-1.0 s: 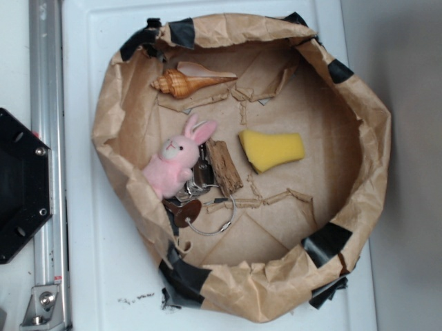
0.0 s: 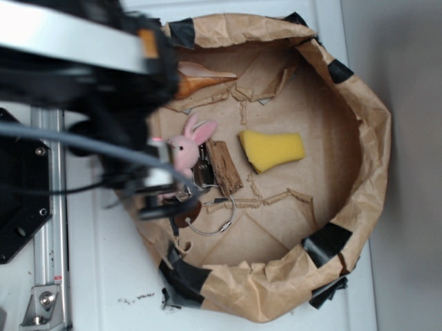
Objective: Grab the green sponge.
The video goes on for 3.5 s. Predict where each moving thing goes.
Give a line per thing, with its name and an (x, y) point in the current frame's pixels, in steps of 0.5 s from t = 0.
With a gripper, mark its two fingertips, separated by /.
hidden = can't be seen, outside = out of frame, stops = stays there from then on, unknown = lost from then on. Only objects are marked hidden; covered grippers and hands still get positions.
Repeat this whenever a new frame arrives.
yellow-green sponge: (271, 150) (271, 150) (275, 150) (265, 157) (270, 152) (270, 152) (267, 158) (263, 163)
robot's right gripper: (135, 69)/(148, 161) (247, 113)/(252, 179) (311, 136)/(313, 189) (322, 154)/(322, 186) (313, 149)/(312, 183) (278, 139)/(285, 204) (287, 161)/(288, 214) (285, 174)/(282, 209)

